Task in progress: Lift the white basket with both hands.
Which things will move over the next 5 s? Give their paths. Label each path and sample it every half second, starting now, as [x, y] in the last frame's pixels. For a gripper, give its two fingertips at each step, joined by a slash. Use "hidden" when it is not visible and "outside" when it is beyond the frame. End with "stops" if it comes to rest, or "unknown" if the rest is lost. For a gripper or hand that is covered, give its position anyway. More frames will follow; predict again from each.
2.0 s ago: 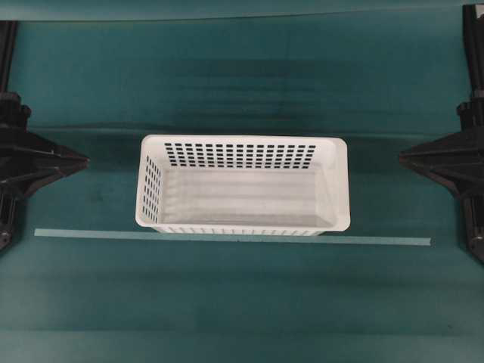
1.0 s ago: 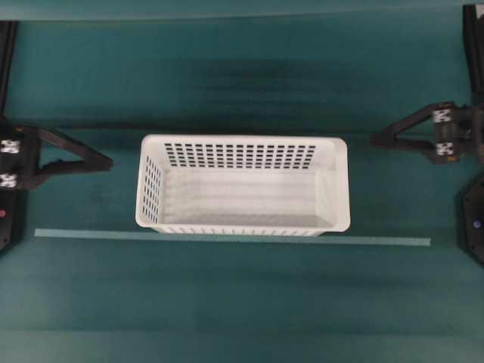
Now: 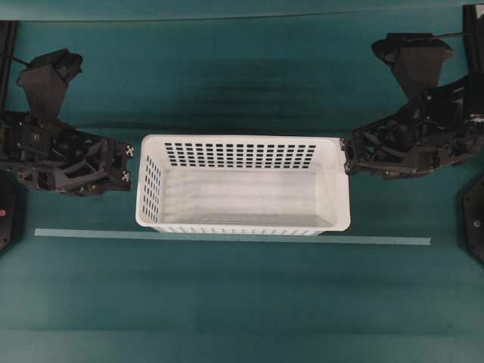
white plastic basket: [243, 185] [243, 185] [243, 185] [243, 185] [243, 185] [242, 184] [241, 183] [245, 179] [249, 164] [259, 128] [267, 87]
robot's left gripper: [140, 185]/[140, 185] [132, 188]/[147, 187] [120, 183]/[164, 180] [142, 195]/[187, 193] [144, 197]/[188, 196] [157, 197]/[182, 196] [168, 197]/[171, 197] [173, 195]/[177, 195] [171, 180]/[174, 180] [172, 146]/[176, 146] [153, 96]/[156, 95]
robot's right gripper: [367, 169]/[368, 169] [350, 177]/[376, 177] [315, 174]/[362, 178] [302, 192]/[348, 195] [292, 195]/[337, 198] [298, 191]/[327, 194] [309, 192]/[318, 192] [315, 193]/[324, 193] [322, 176]/[332, 177] [349, 148]/[361, 149] [365, 98]/[378, 99]

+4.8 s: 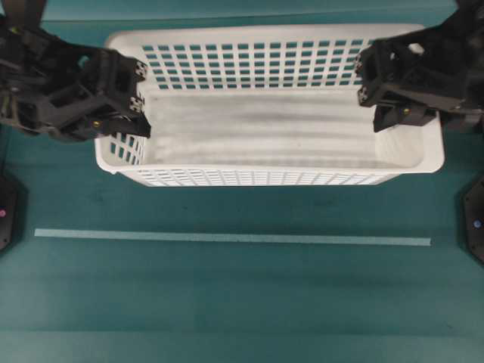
white plastic basket: [268, 105] [267, 64] [272, 66] [270, 69] [263, 72] [250, 119] [250, 163] [244, 185] [243, 190] stops
robot's left gripper: [167, 124]/[170, 123] [147, 81]/[151, 80] [138, 79]/[142, 78] [134, 84]/[138, 84] [143, 93]/[147, 93] [156, 131]/[159, 131] [171, 169]/[175, 170] [173, 191]/[176, 191] [173, 199]/[176, 200] stops
robot's right gripper: [360, 122]/[373, 123] [381, 79]/[395, 81] [411, 81]/[426, 82] [382, 90]/[397, 90] [376, 102]/[391, 101] [343, 150]/[355, 150] [327, 184]/[338, 184] [315, 204]/[325, 204] [310, 210]/[320, 209] [310, 212]/[320, 211] [309, 202]/[318, 201]

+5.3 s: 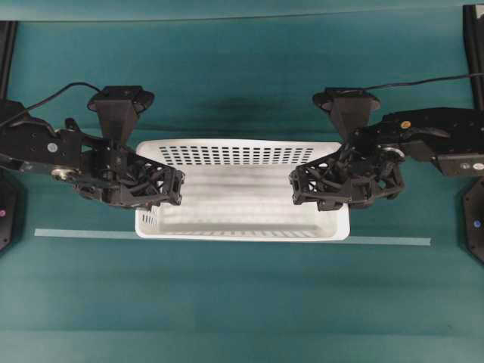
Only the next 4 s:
white plastic basket: [243, 190] [243, 190] [242, 186] [243, 183] [242, 181] [238, 181] stops
robot's left gripper: [175, 199]/[177, 199] [176, 197]/[178, 197] [172, 196]/[188, 197] [165, 195]/[203, 198] [151, 185]/[185, 190] [109, 162]/[126, 166] [71, 134]/[67, 163] [48, 131]/[29, 180] [40, 134]/[17, 193]
robot's right gripper: [310, 207]/[320, 206] [310, 208]/[319, 208] [297, 207]/[322, 206] [291, 195]/[335, 193] [301, 180]/[343, 177] [327, 140]/[350, 130] [363, 136]/[368, 101] [412, 147]/[406, 88] [411, 148]/[405, 91]

